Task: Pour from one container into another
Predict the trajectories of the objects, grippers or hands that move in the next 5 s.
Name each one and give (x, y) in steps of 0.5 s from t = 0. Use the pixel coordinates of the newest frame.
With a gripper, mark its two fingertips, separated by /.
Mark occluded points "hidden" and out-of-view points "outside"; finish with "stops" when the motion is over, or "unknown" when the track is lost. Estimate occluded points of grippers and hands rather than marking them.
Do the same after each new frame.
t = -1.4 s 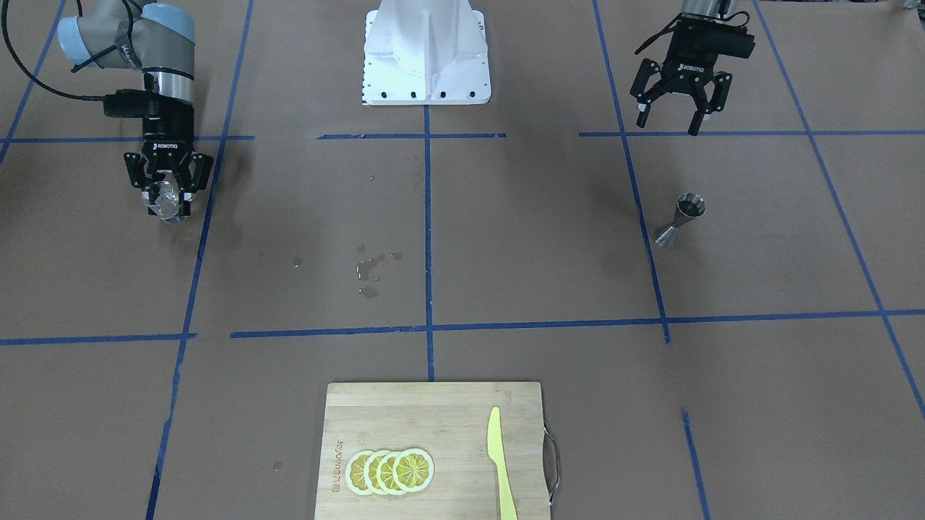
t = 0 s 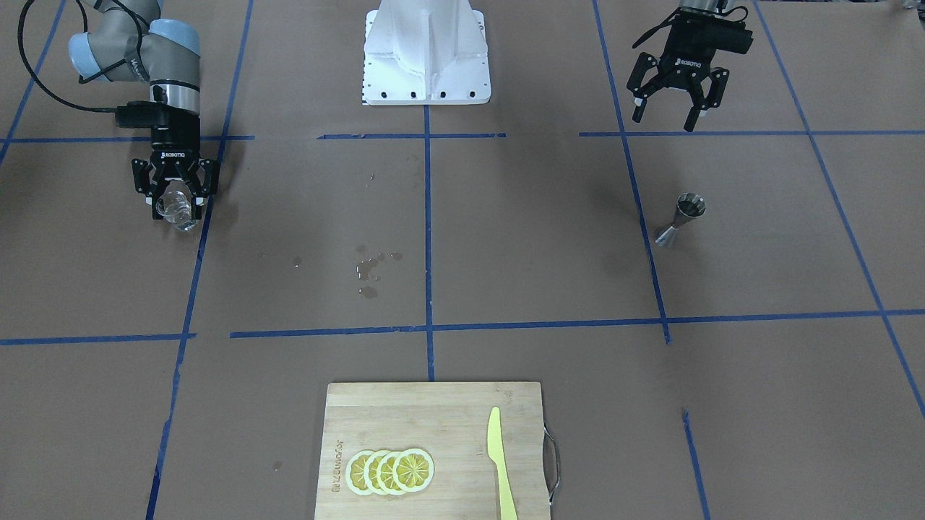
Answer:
robot's left gripper: (685, 131)/(637, 123) (684, 131)/(636, 122) (670, 114)/(623, 101) (662, 85)/(613, 68) (677, 93)/(624, 72) (686, 127)/(629, 105) (740, 188)/(676, 163) (902, 250)/(833, 223) outside outside outside
robot's right gripper: (194, 222)/(162, 222) (203, 216)/(157, 216) (209, 205)/(160, 207) (206, 177)/(157, 180) (209, 145)/(161, 150) (191, 130)/(139, 134) (129, 147)/(70, 154) outside outside outside outside

